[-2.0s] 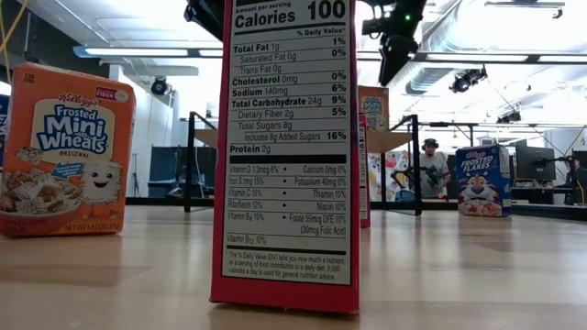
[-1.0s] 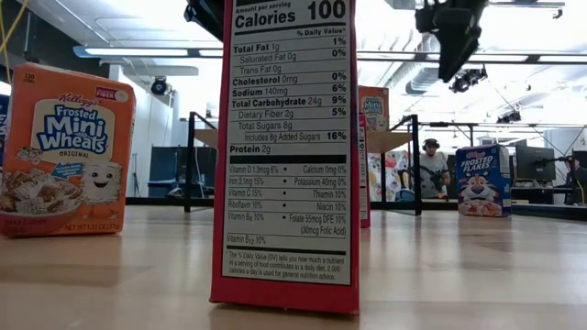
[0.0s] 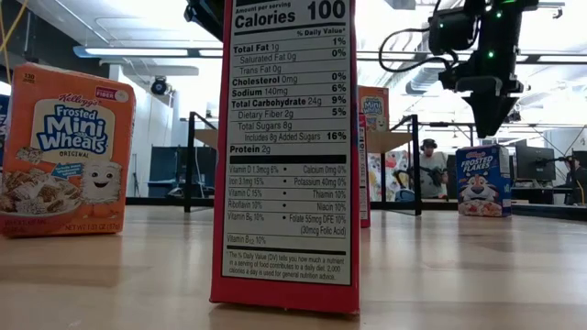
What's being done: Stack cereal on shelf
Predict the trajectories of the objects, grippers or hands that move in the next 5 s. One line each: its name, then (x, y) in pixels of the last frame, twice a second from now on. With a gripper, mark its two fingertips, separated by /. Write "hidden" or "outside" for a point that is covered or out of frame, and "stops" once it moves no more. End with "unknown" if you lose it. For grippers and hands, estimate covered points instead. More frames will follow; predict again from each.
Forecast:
blue Frosted Flakes box: (483, 181) (483, 181) (483, 181) (483, 181) (485, 181) (486, 177) (482, 168) (491, 164) (500, 159) (474, 138) (412, 60)
robot's left gripper: (226, 44)/(232, 37) (226, 44)/(232, 37) (226, 44)/(232, 37) (226, 44)/(232, 37) (226, 44)/(232, 38) (226, 44)/(233, 37) (226, 44)/(233, 37) (227, 44)/(236, 32) (232, 41)/(243, 28) (248, 29)/(258, 12) (268, 16)/outside
robot's right gripper: (479, 139)/(489, 137) (478, 140)/(488, 137) (481, 149)/(490, 146) (482, 159)/(491, 155) (484, 161)/(490, 158) (488, 157)/(493, 155) (487, 145)/(491, 144) (498, 138)/(499, 138) (507, 134)/(507, 136) (484, 105)/(484, 112) (432, 32)/(431, 45)

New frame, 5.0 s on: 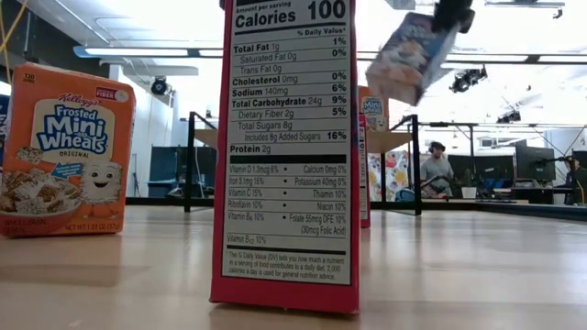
blue Frosted Flakes box: (412, 60) (379, 35) (354, 32) (340, 27) (335, 24) (330, 22) (330, 22) (330, 22) (328, 23) (325, 24) hidden
robot's left gripper: (268, 16)/outside outside outside (323, 7)/outside (329, 6)/outside (328, 6)/outside (330, 2)/outside (331, 1)/outside (331, 0)/outside outside outside
robot's right gripper: (432, 32)/(431, 45) (402, 8)/(399, 21) (378, 12)/(374, 23) (367, 3)/(362, 15) outside/(356, 6) outside outside/(351, 0) outside/(351, 4) outside/(355, 11) outside outside

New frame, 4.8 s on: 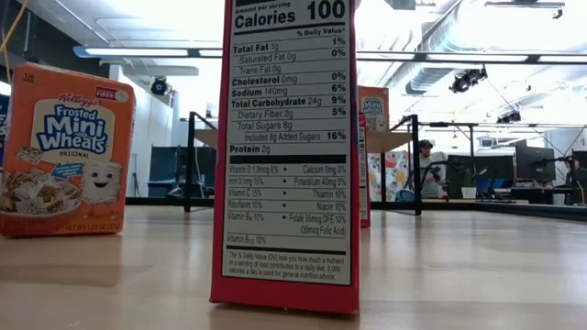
robot's left gripper: outside (321, 0)/outside (325, 29)/(331, 19) (320, 52)/(326, 44) (301, 70)/(305, 63) (301, 66)/(305, 60) (300, 75)/(305, 70) (298, 75)/(302, 70) (300, 83)/(305, 80) (299, 82)/(305, 78) (299, 79)/(305, 75)
robot's right gripper: outside outside outside outside/(429, 4) outside/(427, 10) stops

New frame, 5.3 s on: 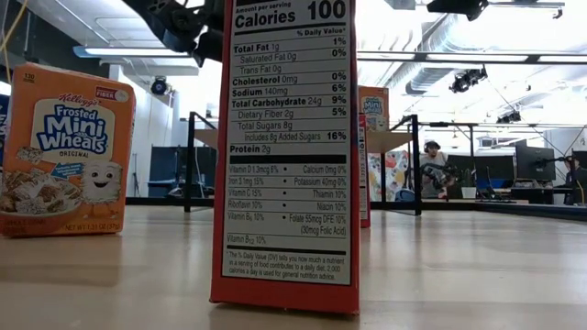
robot's left gripper: (300, 76)/(306, 72) (297, 84)/(305, 81) (295, 88)/(304, 85) (296, 87)/(305, 83) (297, 94)/(306, 90) (295, 94)/(306, 89) (290, 79)/(303, 74) (305, 65)/(317, 61) (319, 98)/(333, 96) (311, 109)/(326, 108) (306, 113)/(321, 113)

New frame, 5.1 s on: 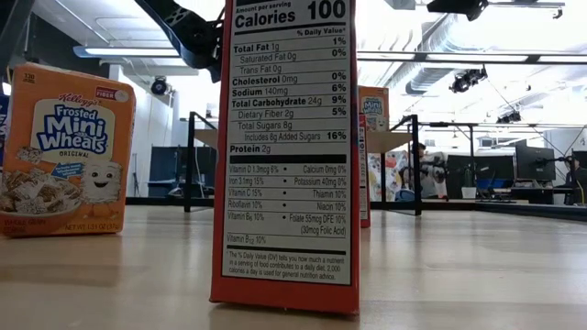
red cereal box: (338, 171) (338, 171) (338, 171) (338, 171) (338, 171) (338, 171) (338, 171) (338, 171) (338, 171) (344, 170) (344, 159)
robot's left gripper: (306, 113)/(321, 113) (307, 112)/(322, 111) (308, 93)/(324, 89) (308, 68)/(327, 58) (315, 58)/(336, 39) (328, 72)/(354, 50) (334, 101)/(362, 80) (320, 121)/(359, 97) (329, 137)/(370, 114) (332, 150)/(370, 131) (339, 147)/(361, 135)

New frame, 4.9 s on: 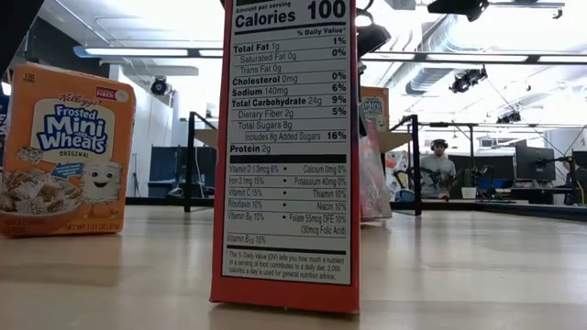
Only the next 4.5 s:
red cereal box: (351, 169) (314, 123) (276, 77) hidden hidden (249, 95) (247, 97) (244, 102) stops
robot's left gripper: (338, 147)/(362, 135) (336, 126)/(354, 117) (292, 82)/(302, 76) (254, 54)/(258, 50) (243, 64)/(244, 60) (237, 72)/(236, 70) (239, 83)/(238, 81) (238, 88)/(237, 84) stops

